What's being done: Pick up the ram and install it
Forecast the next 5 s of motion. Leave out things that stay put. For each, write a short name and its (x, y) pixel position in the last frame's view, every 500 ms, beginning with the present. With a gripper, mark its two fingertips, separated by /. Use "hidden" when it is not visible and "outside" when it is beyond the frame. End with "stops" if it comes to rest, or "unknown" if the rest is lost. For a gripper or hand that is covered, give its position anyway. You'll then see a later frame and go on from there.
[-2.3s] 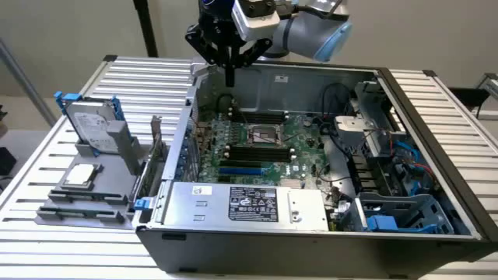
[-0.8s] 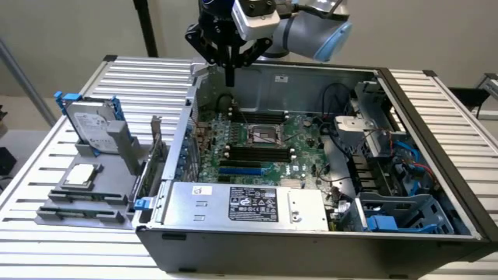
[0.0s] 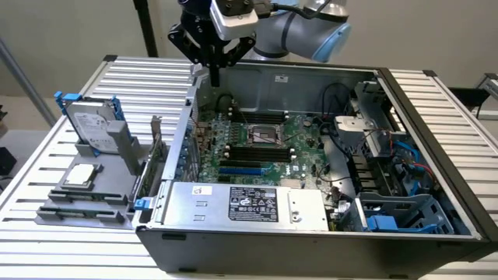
gripper: (214, 82)/(214, 82) (200, 82)/(200, 82) (187, 82)/(186, 81) (173, 81)/(173, 81) (160, 81)/(159, 81) (146, 81)/(146, 81) (133, 82)/(132, 82) (120, 83)/(120, 83) (108, 85)/(107, 85) (96, 86)/(96, 86) (90, 90)/(89, 90)

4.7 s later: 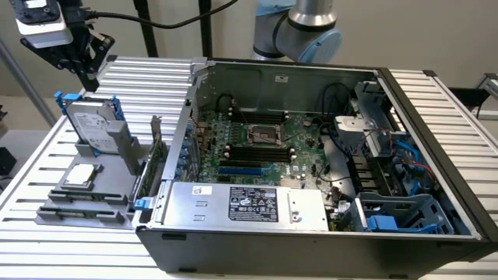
gripper: (93, 88)/(93, 88) (87, 91)/(87, 91) (82, 97)/(82, 97) (76, 106)/(76, 106) (70, 116)/(69, 116) (63, 127)/(63, 127) (56, 138)/(56, 138) (52, 146)/(52, 146) (52, 150)/(52, 150) stops

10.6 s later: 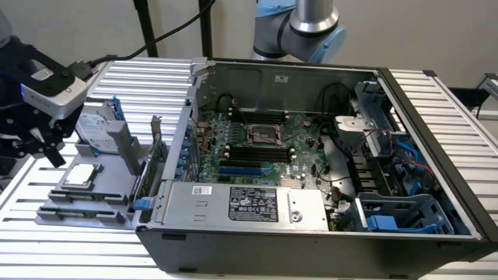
gripper: (59, 162)/(59, 162) (60, 163)/(60, 163) (61, 164)/(60, 164) (62, 165)/(61, 165) (63, 166)/(62, 167) (64, 168)/(64, 168) (65, 169)/(65, 170) (66, 171)/(66, 171) (66, 172)/(66, 172) (58, 173)/(57, 174) (53, 174)/(53, 174)

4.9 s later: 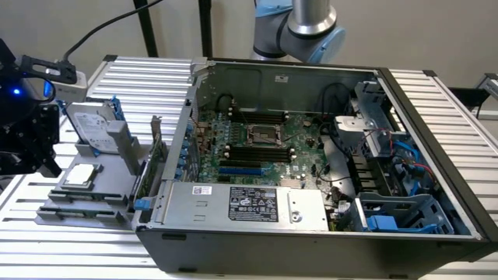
gripper: (54, 174)/(54, 174) (55, 172)/(51, 177) (59, 168)/(48, 183) (61, 172)/(49, 189) (63, 177)/(51, 194) (65, 181)/(54, 198) (67, 185)/(56, 202) (69, 188)/(59, 205) (71, 191)/(62, 208) (74, 194)/(64, 211) (76, 197)/(66, 214)

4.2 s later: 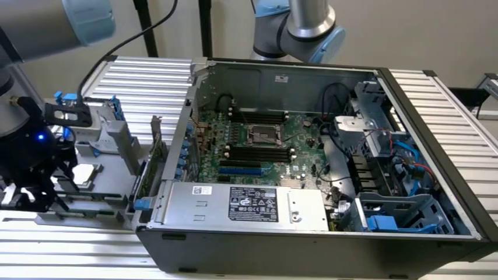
gripper: (72, 192)/(63, 209) (74, 195)/(65, 212) (77, 198)/(67, 215) (79, 201)/(70, 217) (81, 203)/(72, 220) (85, 205)/(77, 222) (87, 204)/(79, 220) (88, 204)/(80, 220) (88, 205)/(80, 221) (87, 207)/(80, 220) (85, 211)/(83, 216)

